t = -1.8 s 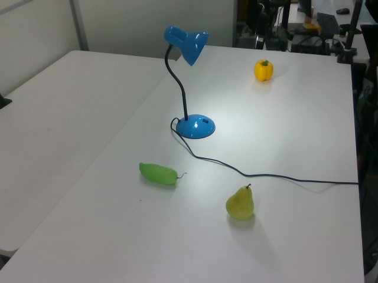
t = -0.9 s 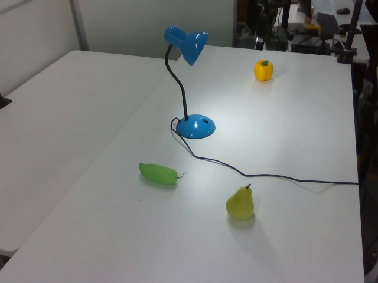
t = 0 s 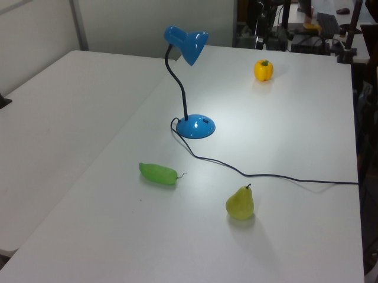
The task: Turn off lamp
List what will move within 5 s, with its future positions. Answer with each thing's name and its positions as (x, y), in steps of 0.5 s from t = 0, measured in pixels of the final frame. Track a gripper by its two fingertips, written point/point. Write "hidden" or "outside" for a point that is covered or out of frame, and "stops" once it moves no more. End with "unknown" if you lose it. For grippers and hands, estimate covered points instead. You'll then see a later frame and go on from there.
gripper: (263, 43)/(259, 49) (263, 47)/(262, 48) (263, 52)/(263, 52) (262, 65)/(262, 65) (251, 96)/(251, 97) (232, 114)/(232, 114) (217, 113)/(217, 113) (208, 115)/(208, 115) (204, 122)/(204, 122) stops

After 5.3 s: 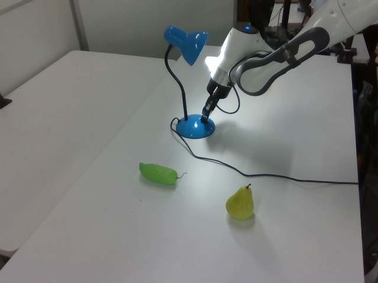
gripper: (203, 121)/(203, 121) (204, 121)/(204, 121) (207, 120)/(207, 120) (208, 121)/(208, 121) (213, 125)/(213, 125) (228, 123)/(228, 123) (247, 100)/(246, 101) (268, 57)/(265, 64) (274, 38)/(263, 44) (284, 31)/(273, 37) (273, 44)/(266, 51)

